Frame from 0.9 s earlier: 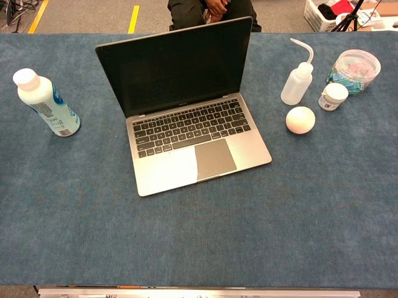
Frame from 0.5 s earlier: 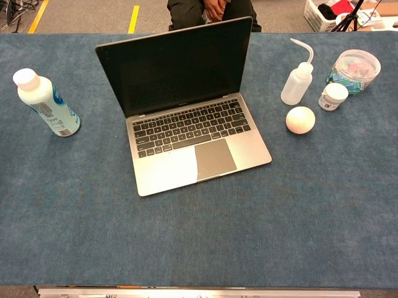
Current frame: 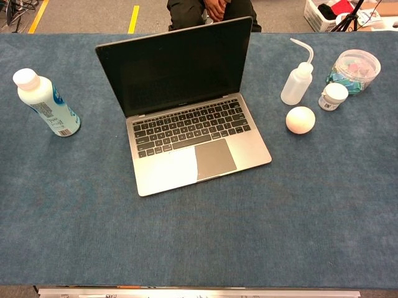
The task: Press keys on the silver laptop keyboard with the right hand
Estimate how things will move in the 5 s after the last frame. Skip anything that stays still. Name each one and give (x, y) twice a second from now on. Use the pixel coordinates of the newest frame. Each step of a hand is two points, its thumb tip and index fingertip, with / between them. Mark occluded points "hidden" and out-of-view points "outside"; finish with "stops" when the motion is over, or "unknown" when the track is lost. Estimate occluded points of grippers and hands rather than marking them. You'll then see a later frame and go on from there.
white and black five-fingered robot hand: outside (349, 145)/(333, 114) (267, 169)/(259, 133) (232, 182)/(239, 156) (222, 187)/(230, 160) (218, 188)/(227, 160) (217, 188)/(226, 160) (216, 193)/(224, 165) (220, 185)/(229, 159) (219, 183)/(229, 157) (214, 193)/(222, 165)

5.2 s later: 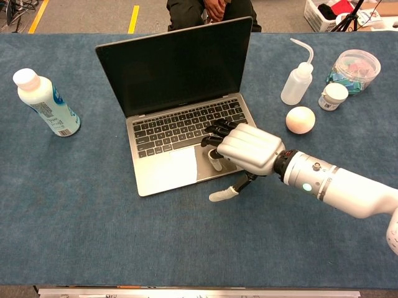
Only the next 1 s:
white and black five-fingered robot hand: (211, 198)/(219, 169) (254, 170)/(257, 135) (391, 119)/(381, 65)

